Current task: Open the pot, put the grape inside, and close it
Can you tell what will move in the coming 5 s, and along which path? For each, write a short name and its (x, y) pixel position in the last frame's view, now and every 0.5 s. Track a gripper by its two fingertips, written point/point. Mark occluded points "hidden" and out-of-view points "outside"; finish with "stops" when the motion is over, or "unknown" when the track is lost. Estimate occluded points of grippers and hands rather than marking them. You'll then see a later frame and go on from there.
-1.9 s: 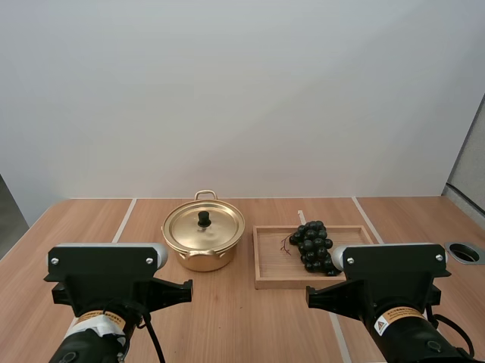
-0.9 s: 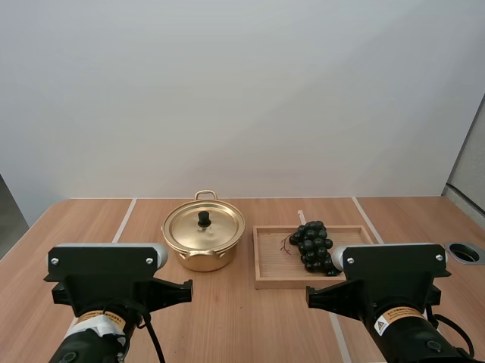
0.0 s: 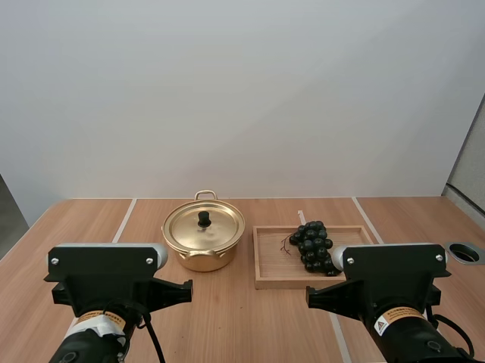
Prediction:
robot's left gripper: (144, 260)/(144, 260) (144, 260)/(144, 260) (135, 225)/(135, 225) (101, 117)/(101, 117) (128, 117)/(128, 117) (131, 120)/(131, 120) (166, 140)/(181, 148) (196, 174)/(221, 194) (201, 201)/(225, 216) (197, 206)/(222, 220) (197, 215)/(222, 229)
robot's right gripper: (352, 269)/(352, 269) (351, 269)/(351, 269) (363, 215)/(363, 215) (377, 131)/(377, 131) (361, 109)/(361, 109) (350, 114)/(350, 114) (330, 133)/(354, 125) (310, 173)/(345, 163) (309, 177)/(343, 167) stops

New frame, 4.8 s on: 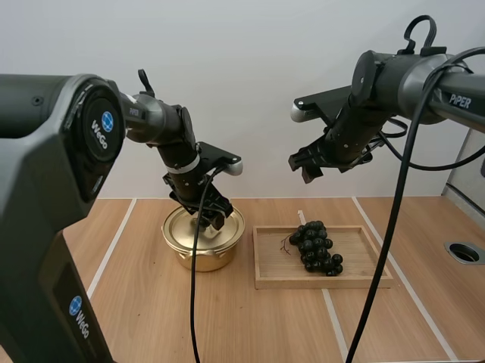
gold pot lid with black knob: (204, 225) (205, 224) (205, 212) (202, 155) (199, 99) (199, 88) (198, 83) (192, 58) (187, 32) (183, 15) (180, 0)
bunch of dark grapes: (315, 248) (315, 248) (315, 248) (315, 248) (315, 248) (316, 249) (317, 246) (319, 228) (322, 211) (275, 203) (216, 197)
robot's left gripper: (197, 213)/(222, 227) (204, 219)/(214, 224) (204, 204)/(213, 209) (199, 132)/(210, 139) (191, 81)/(204, 89) (191, 78)/(205, 85) (192, 80)/(206, 88) (188, 68)/(203, 76) (176, 17)/(193, 27) outside outside
robot's right gripper: (307, 178)/(341, 169) (306, 178)/(341, 169) (307, 197)/(341, 188) (313, 235)/(347, 226) (309, 252)/(341, 243) (306, 266)/(337, 258) (308, 264)/(327, 259) (310, 250)/(325, 247) (314, 217)/(330, 212) (262, 178)/(276, 174) (211, 203)/(223, 197)

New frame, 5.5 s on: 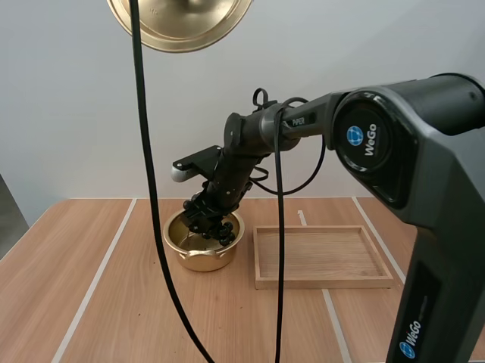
gold pot lid with black knob: (180, 0) (181, 0) (181, 0) (181, 0) (181, 0) (179, 0) (178, 0) (193, 56) (202, 130) (205, 182) (204, 210)
bunch of dark grapes: (208, 222) (205, 234) stops
robot's left gripper: outside outside outside outside outside outside outside (185, 44)/(202, 51) (196, 128)/(209, 133) (202, 178)/(213, 183) (202, 207)/(212, 211)
robot's right gripper: (204, 227)/(215, 221) (201, 241)/(212, 235) (199, 253)/(210, 247) (194, 256)/(214, 245) (191, 241)/(217, 226) (195, 188)/(224, 171) (271, 153)/(304, 141) (341, 125)/(365, 119) (359, 111)/(360, 111) stops

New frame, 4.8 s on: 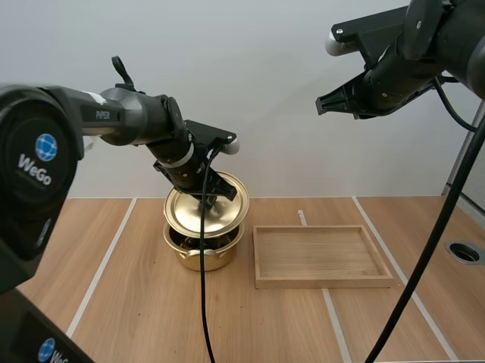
gold pot lid with black knob: (206, 204) (202, 218) (202, 222) stops
robot's left gripper: (204, 198)/(215, 202) (200, 209)/(211, 214) (200, 215)/(211, 220) (200, 215)/(211, 219) (193, 213)/(219, 223) (192, 160)/(220, 171) (187, 90)/(204, 97) (178, 55)/(178, 55) (131, 14)/(131, 14) (111, 81)/(111, 81) (90, 145)/(90, 145)
robot's right gripper: (359, 112)/(359, 112) (359, 113)/(359, 113) (359, 113)/(359, 113) (359, 113)/(359, 113) (358, 113)/(358, 113) (357, 113)/(357, 113) (352, 112)/(352, 112) (335, 109)/(335, 109) (298, 99)/(298, 99) (323, 121)/(323, 121) (340, 157)/(340, 157)

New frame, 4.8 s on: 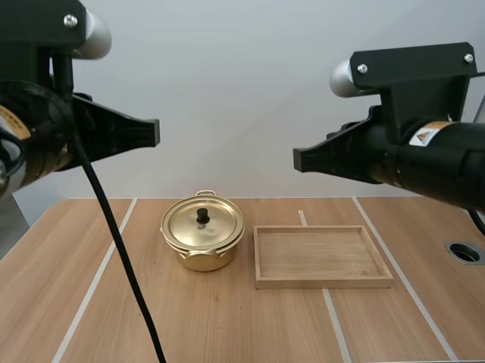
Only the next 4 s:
robot's left gripper: (94, 116)/(94, 116) (92, 183)/(92, 183) (126, 217)/(126, 217) (142, 247)/(142, 247) (143, 258)/(143, 258) (143, 258)/(143, 258) (141, 253)/(141, 253) (140, 258)/(140, 258) (138, 260)/(138, 260)
robot's right gripper: (331, 142)/(332, 142) (346, 178)/(346, 178) (336, 236)/(336, 236) (334, 264)/(334, 264) (334, 270)/(334, 270) stops

